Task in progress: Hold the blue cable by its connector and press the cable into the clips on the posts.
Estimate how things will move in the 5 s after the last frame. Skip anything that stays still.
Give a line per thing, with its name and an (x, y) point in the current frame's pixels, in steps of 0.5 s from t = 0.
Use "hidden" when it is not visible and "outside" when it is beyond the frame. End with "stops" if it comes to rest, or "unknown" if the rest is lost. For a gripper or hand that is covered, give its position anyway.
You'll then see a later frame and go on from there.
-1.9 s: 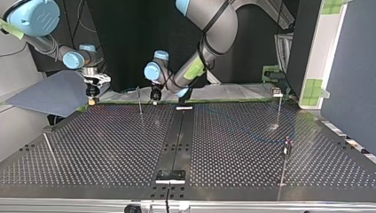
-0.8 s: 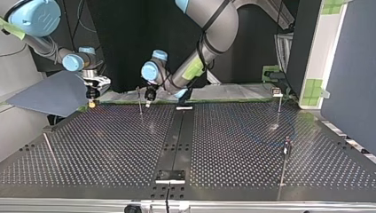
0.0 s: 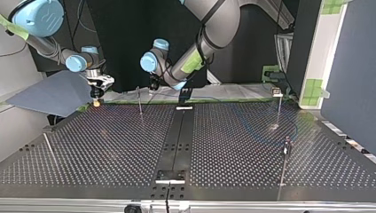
robot's left gripper: (153, 93) (144, 87) (141, 85) (141, 85) (137, 81) (136, 86) (145, 82) (153, 75) (160, 70) (167, 70) (175, 65)

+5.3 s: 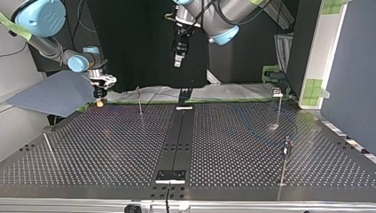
blue cable: (214, 99) (213, 99) (212, 98) (210, 99) (207, 99) (201, 102) (195, 105) (190, 105) stops
robot's left gripper: (178, 63) (186, 57) (195, 53) (202, 50) (211, 43) (210, 43) (208, 42) (205, 43) stops
robot's right gripper: (103, 102) (104, 103) (103, 106) (102, 111) (101, 108) (95, 109) (81, 117) (72, 123) stops

